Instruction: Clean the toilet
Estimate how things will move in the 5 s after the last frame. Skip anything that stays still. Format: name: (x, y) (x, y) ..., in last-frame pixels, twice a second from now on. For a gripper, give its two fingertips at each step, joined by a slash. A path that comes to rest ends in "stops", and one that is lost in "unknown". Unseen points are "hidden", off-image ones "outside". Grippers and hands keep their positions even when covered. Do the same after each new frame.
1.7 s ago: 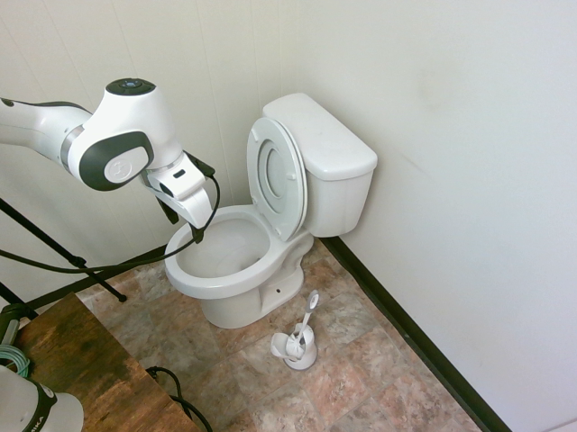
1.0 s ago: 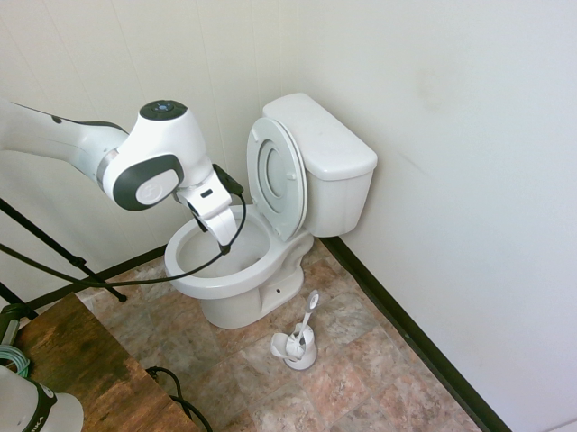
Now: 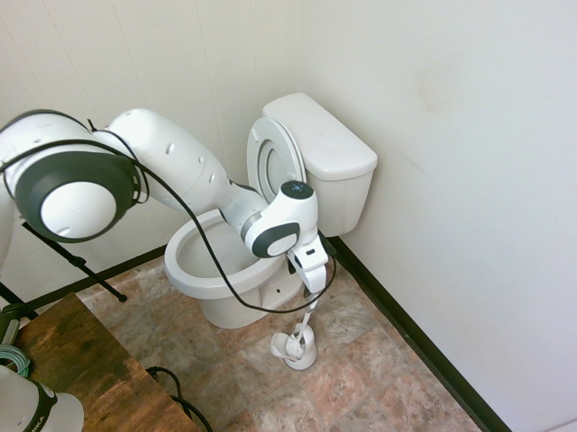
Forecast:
white toilet brush: (302, 327) (302, 327) (302, 327) (302, 327) (302, 327) (302, 327) (304, 327) (296, 325) (288, 319) (290, 293) (277, 254)
robot gripper: (292, 273)/(308, 295) (296, 283)/(313, 304) (299, 290)/(317, 310) (302, 293)/(318, 309) (305, 295)/(319, 308) (309, 297)/(318, 305) (313, 300)/(319, 306) (299, 303)/(306, 309) (288, 298)/(294, 304) (284, 273)/(291, 279) (270, 227)/(278, 234)

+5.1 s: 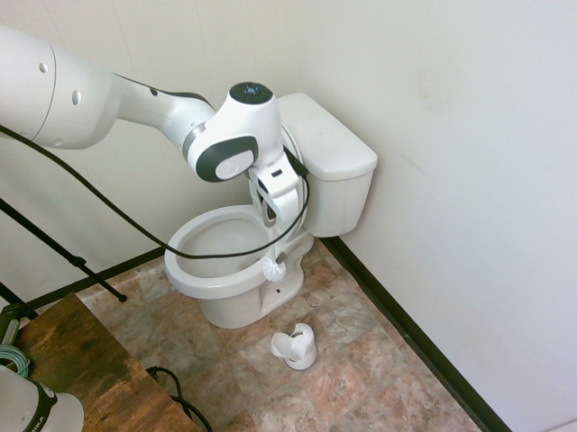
white toilet brush: (272, 243) (254, 235) (236, 227) (222, 218) (230, 215) (236, 224) (229, 223) (221, 225) (213, 235) (213, 248) (235, 254)
robot gripper: (266, 214)/(273, 220) (245, 205)/(253, 211) (225, 196)/(232, 201) (209, 186)/(216, 190) (217, 186)/(223, 191) (222, 195)/(228, 200) (215, 195)/(221, 199) (205, 196)/(211, 201) (194, 207)/(201, 211) (198, 222)/(204, 227) (224, 231)/(230, 235)

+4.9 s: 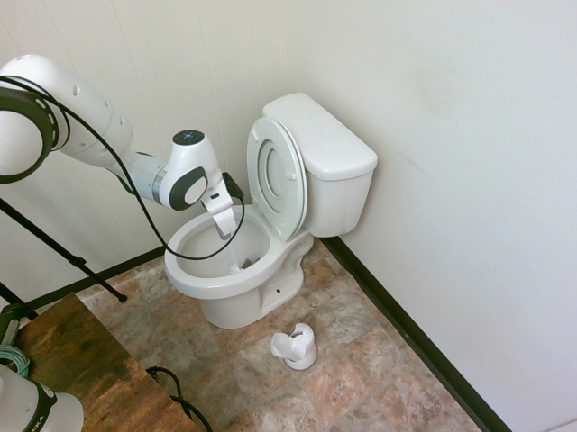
white toilet brush: (234, 255) (242, 247) (248, 239) (237, 228) (232, 217) (243, 203) (274, 232) (294, 261) (301, 280) (291, 300) (282, 313)
robot gripper: (223, 232)/(229, 237) (234, 223)/(240, 227) (242, 212)/(248, 216) (230, 201)/(236, 204) (221, 188)/(228, 192) (228, 172)/(235, 175) (260, 201)/(267, 205) (284, 233)/(291, 237) (292, 256)/(300, 260) (282, 279)/(289, 284) (274, 293)/(281, 298)

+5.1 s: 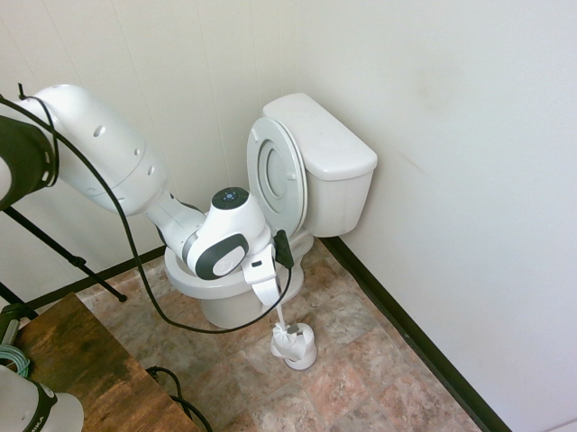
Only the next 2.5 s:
white toilet brush: (280, 314) (283, 317) (286, 321) (291, 324) (297, 326) (300, 326)
robot gripper: (273, 295)/(280, 300) (278, 299)/(285, 303) (283, 303)/(290, 306) (289, 306)/(296, 309) (297, 305)/(305, 309) (302, 301)/(310, 306)

